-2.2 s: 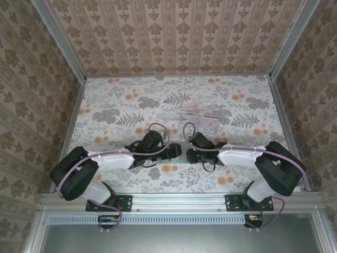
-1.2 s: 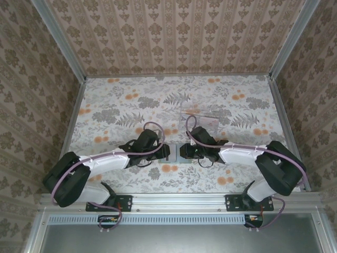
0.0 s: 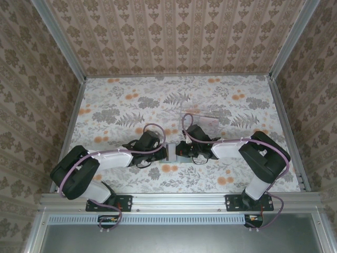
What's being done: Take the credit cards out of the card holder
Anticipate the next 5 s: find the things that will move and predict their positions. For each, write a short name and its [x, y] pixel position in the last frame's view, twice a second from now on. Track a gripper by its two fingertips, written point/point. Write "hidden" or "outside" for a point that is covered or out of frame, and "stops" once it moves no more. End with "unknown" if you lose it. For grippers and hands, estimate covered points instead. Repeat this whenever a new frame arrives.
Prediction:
white card with black stripe: [171, 152] [176, 152] [178, 152] [177, 152] [177, 152] [179, 151] [184, 145] [189, 139] [191, 132] hidden hidden
robot's left gripper: [163, 154]/[165, 154] [163, 154]/[164, 154] [160, 154]/[163, 154] [168, 155]/[170, 154] [170, 154]/[171, 154] [170, 154]/[171, 154] [170, 154]/[171, 154] [169, 152]/[171, 152] [156, 143]/[169, 142] [144, 150]/[158, 150] [138, 154]/[151, 153]
robot's right gripper: [176, 152]/[176, 152] [182, 151]/[182, 151] [183, 152]/[184, 152] [182, 152]/[182, 152] [180, 152]/[182, 153] [178, 152]/[178, 152] [184, 152]/[184, 152] [192, 147]/[192, 147] [195, 133]/[195, 132] [188, 124]/[188, 124] [189, 119]/[189, 119]

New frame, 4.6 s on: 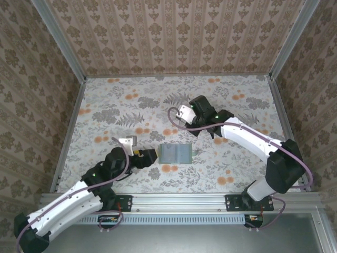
robot's left gripper: [142, 151]/[156, 151] [137, 154]/[151, 153] [137, 154]/[150, 153] [136, 154]/[150, 153] [137, 155]/[151, 153] [136, 154]/[150, 152] [136, 155]/[150, 153] [136, 155]/[149, 153] [136, 155]/[149, 153] [136, 155]/[149, 153] [142, 157]/[153, 155]
robot's right gripper: [188, 123]/[188, 123] [190, 120]/[190, 119] [191, 120]/[191, 120] [191, 118]/[191, 117] [191, 117]/[191, 116] [193, 116]/[193, 115] [193, 116]/[194, 113] [194, 115]/[195, 112] [195, 112]/[196, 108] [196, 110]/[197, 106] [193, 116]/[196, 115]

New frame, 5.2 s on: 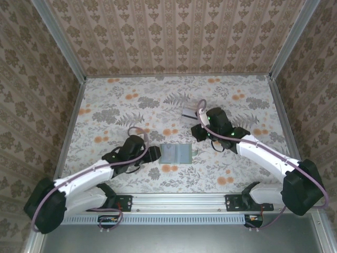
robot's left gripper: [149, 154]/[159, 152] [158, 154]/[166, 153] [159, 155]/[167, 154] [161, 156]/[168, 155] [161, 154]/[169, 153] [163, 154]/[171, 153] [162, 155]/[170, 155] [165, 155]/[173, 154] [169, 154]/[177, 153] [165, 153]/[173, 152] [163, 153]/[171, 153]
robot's right gripper: [192, 129]/[193, 129] [192, 156]/[193, 156] [191, 157]/[191, 157] stops

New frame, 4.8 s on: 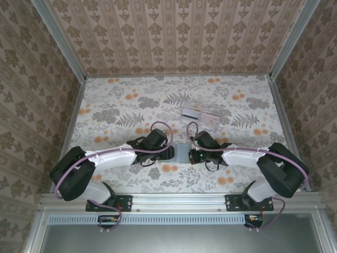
robot's left gripper: [164, 153]/[172, 153] [162, 153]/[170, 153] [164, 154]/[171, 154] [167, 154]/[178, 153] [167, 153]/[182, 152] [164, 150]/[175, 149] [162, 151]/[166, 151] stops
robot's right gripper: [190, 157]/[190, 157] [190, 157]/[190, 157] [190, 157]/[190, 157] [189, 157]/[190, 157] [189, 157]/[190, 157] [189, 149]/[190, 149] [180, 150]/[181, 150] [175, 151]/[176, 151] stops

